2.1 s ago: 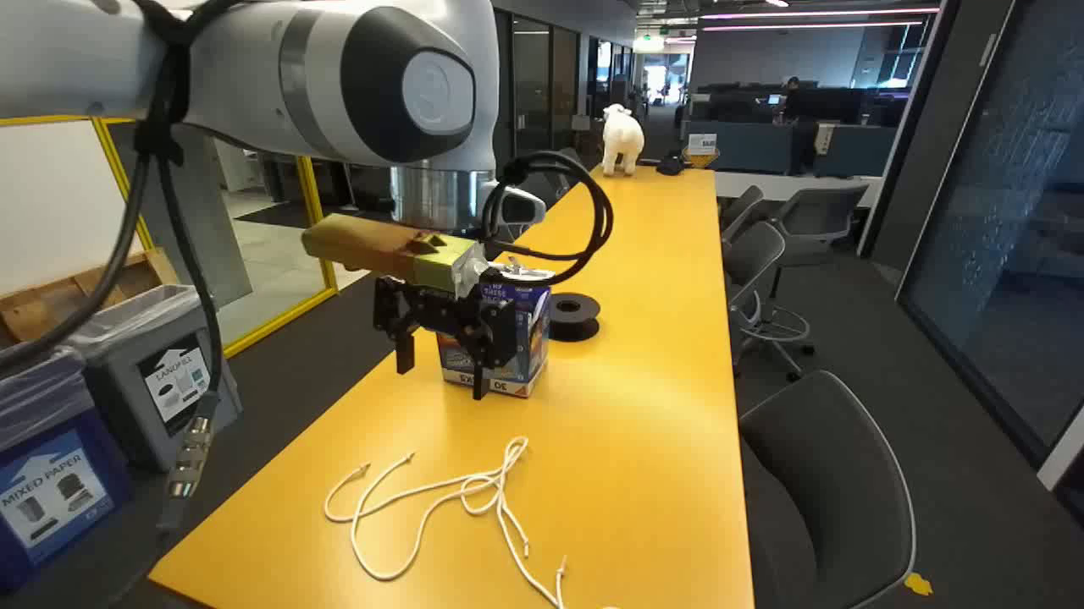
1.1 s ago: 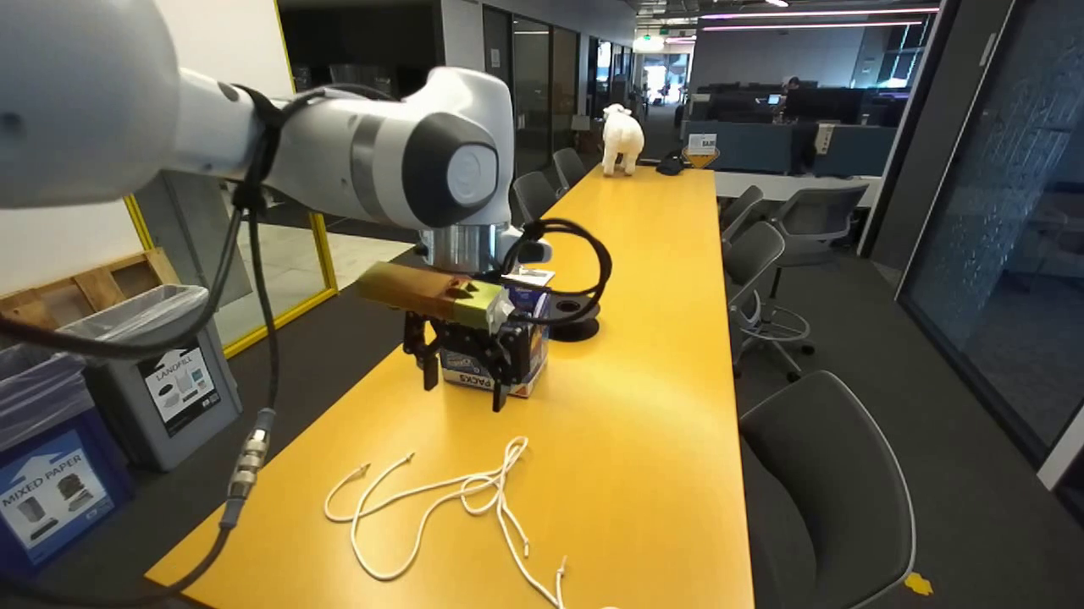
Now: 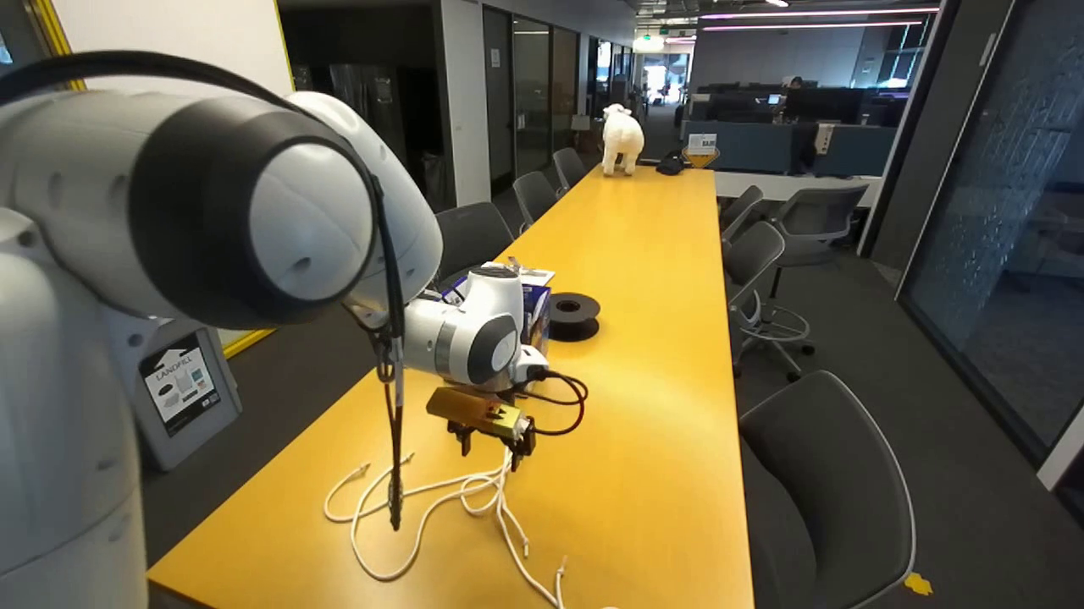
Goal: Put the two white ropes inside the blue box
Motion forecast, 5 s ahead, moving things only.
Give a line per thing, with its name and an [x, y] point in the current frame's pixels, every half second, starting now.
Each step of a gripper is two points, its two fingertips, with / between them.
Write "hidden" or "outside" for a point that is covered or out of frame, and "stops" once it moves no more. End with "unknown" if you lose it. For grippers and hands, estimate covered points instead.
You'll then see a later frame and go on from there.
white rope: [454, 491] [454, 491] [454, 491] [454, 491] [454, 491] [454, 491] [455, 491] [456, 491] [463, 488] [495, 468] [523, 407]
white rope: [469, 529] [469, 529] [469, 529] [469, 529] [469, 529] [469, 529] [470, 529] [471, 529] [478, 527] [518, 508] [539, 434]
gripper: [514, 467]/[469, 454] [503, 465]/[464, 448] [515, 470]/[479, 452] [521, 477]/[485, 461] [522, 478]/[488, 462] [523, 478]/[488, 462] [521, 481]/[492, 467] [511, 474]/[502, 470] [515, 474]/[513, 473] [558, 421]/[556, 420] [563, 333]/[562, 332]

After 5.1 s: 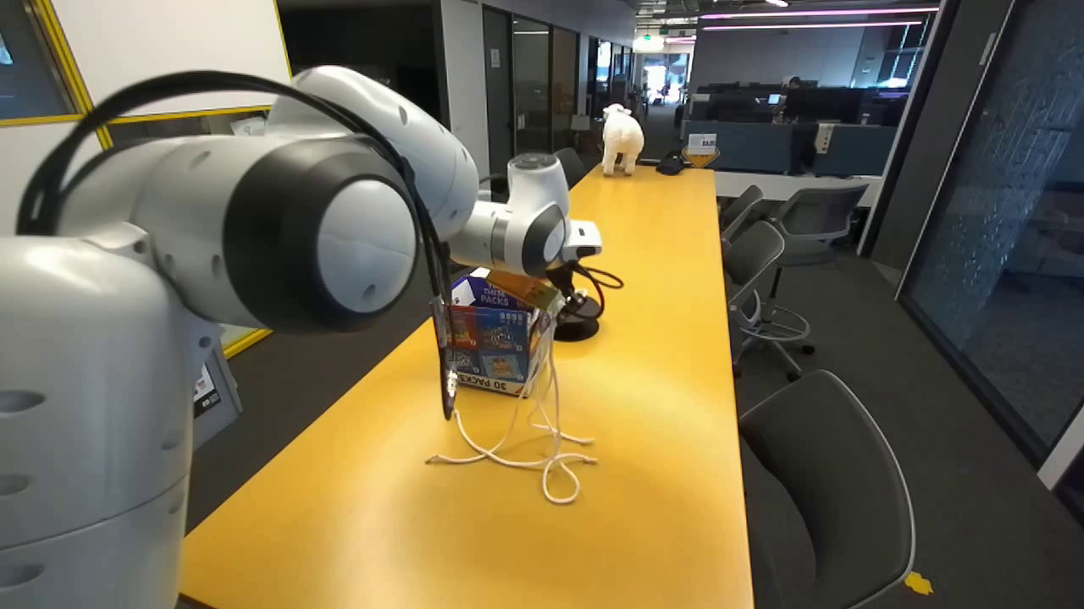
white rope: [527, 399] [515, 301] [503, 203] [498, 164] [516, 195] [519, 225] [505, 251] [491, 277] [482, 314] [483, 337] [484, 350]
white rope: [542, 425] [522, 341] [502, 258] [499, 221] [512, 245] [518, 270] [515, 292] [512, 314] [508, 346] [505, 366] [505, 378]
gripper: [561, 320]/[560, 319] [535, 209]/[534, 208] [512, 109]/[510, 108] [511, 66]/[509, 65] [530, 103]/[528, 102] [534, 127]/[532, 126] [516, 144]/[515, 143] [509, 177]/[508, 175] [503, 233]/[502, 231] [491, 279]/[490, 277] [493, 299]/[491, 298]

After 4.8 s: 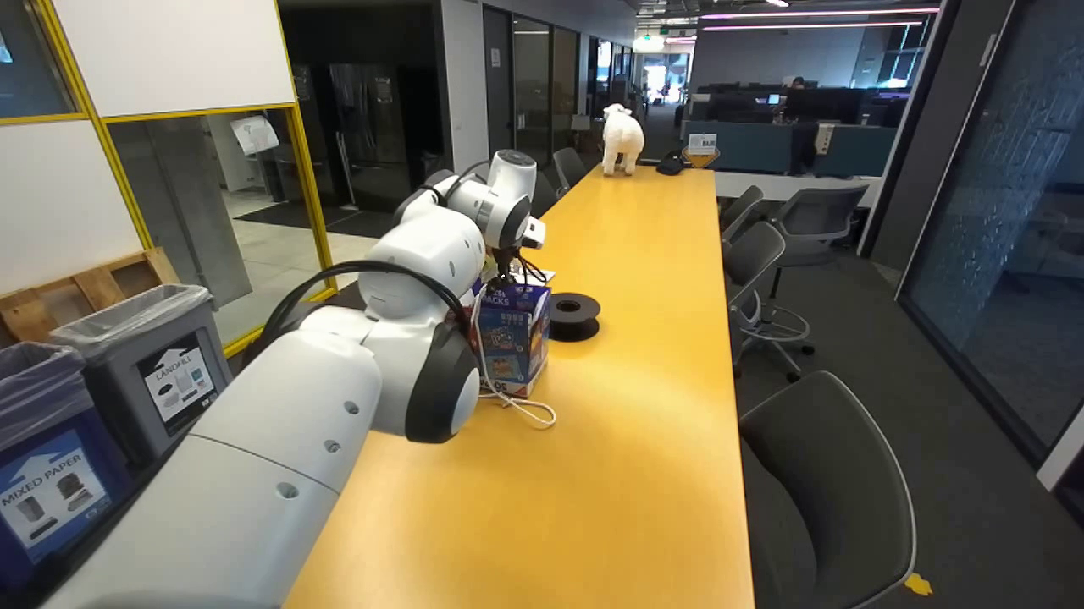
gripper: [492, 294]/[491, 293] [498, 307]/[489, 298] [509, 313]/[489, 290] [512, 287]/[487, 264] [508, 292]/[476, 272] [495, 327]/[459, 310] [492, 350]/[454, 337] [497, 367]/[457, 357] [498, 387]/[460, 377] stops

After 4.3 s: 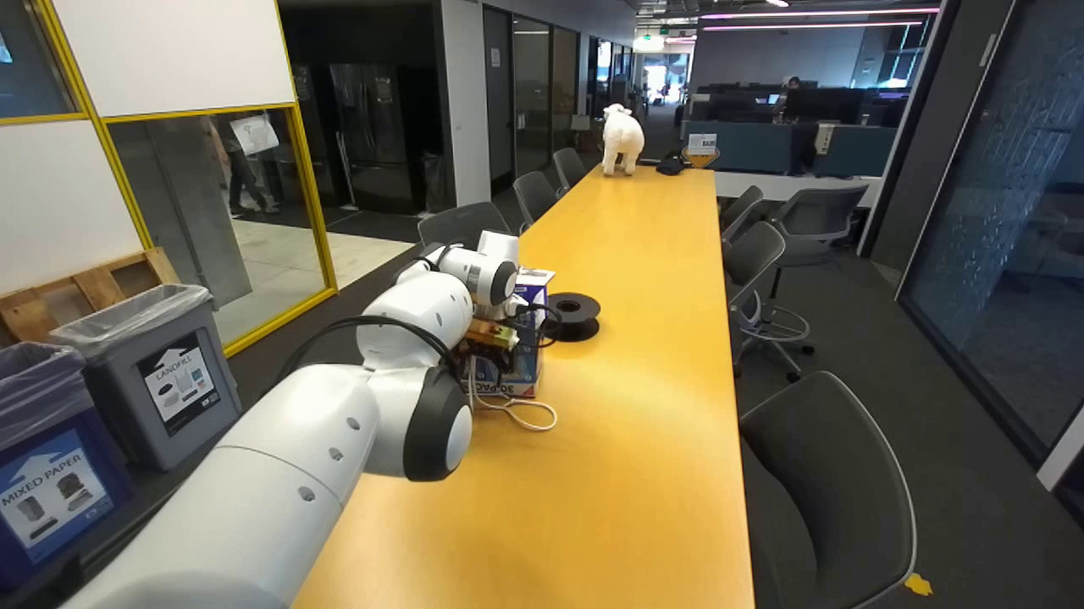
white rope: [484, 357] [484, 357] [484, 357] [484, 357] [484, 357] [485, 357] [486, 356] [488, 355] [495, 344] [505, 321] [520, 275]
white rope: [505, 384] [505, 384] [505, 384] [505, 384] [505, 384] [505, 384] [508, 384] [512, 383] [516, 369] [520, 341] [526, 289]
gripper: [499, 386]/[464, 376] [500, 384]/[467, 375] [502, 381]/[469, 372] [503, 382]/[470, 373] [504, 384]/[471, 377] [501, 385]/[476, 380] [492, 386]/[486, 385] [495, 388]/[491, 388] [506, 358]/[502, 357] [524, 287]/[521, 286] [541, 192]/[539, 191]

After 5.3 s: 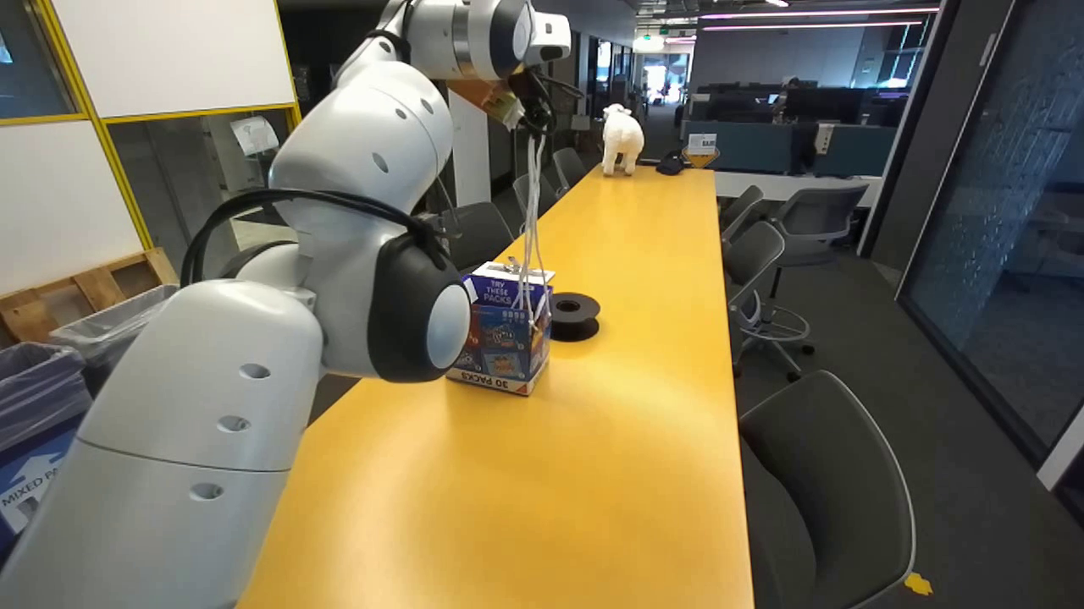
white rope: [528, 237] [519, 233] [510, 230] [505, 243] [501, 268] [499, 287] [498, 300] [497, 314] [496, 323] [496, 332] [496, 341]
white rope: [534, 247] [524, 243] [514, 239] [508, 251] [506, 274] [504, 292] [502, 304] [500, 316] [500, 324] [500, 333] [500, 341]
gripper: [540, 135]/[538, 134] [520, 114]/[519, 113] [505, 116]/[504, 115] [512, 143]/[511, 142] [511, 179]/[509, 178] [498, 222]/[496, 221] [502, 251]/[501, 249] [500, 259]/[499, 257] [495, 288]/[493, 287] [497, 295]/[491, 289] [513, 309]/[490, 294]

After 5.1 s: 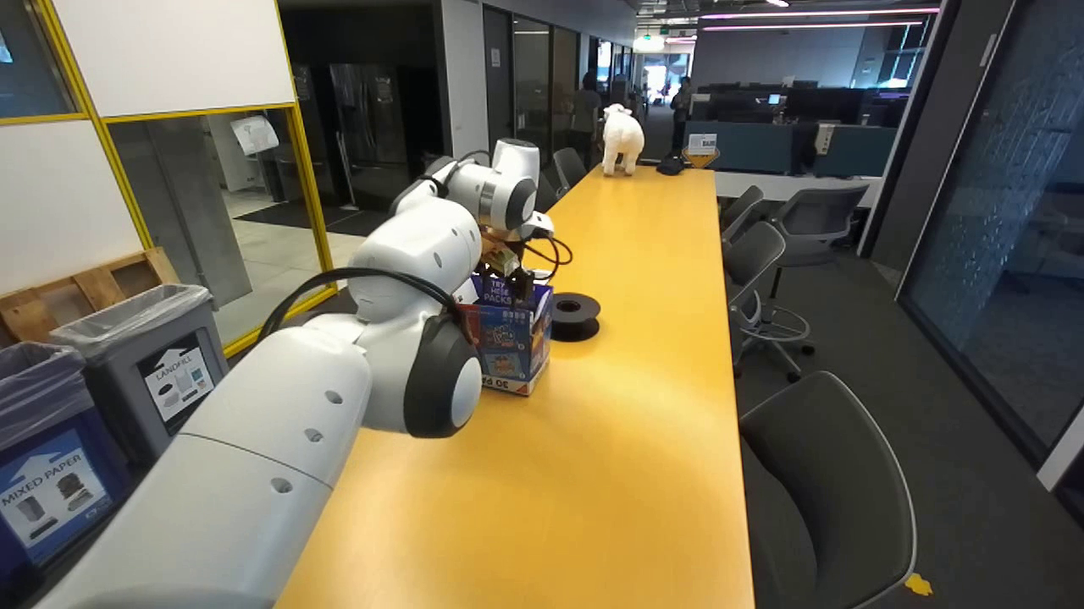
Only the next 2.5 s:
gripper: [515, 309]/[489, 294] [524, 289]/[484, 278] [551, 269]/[503, 259] [567, 274]/[518, 266] stops

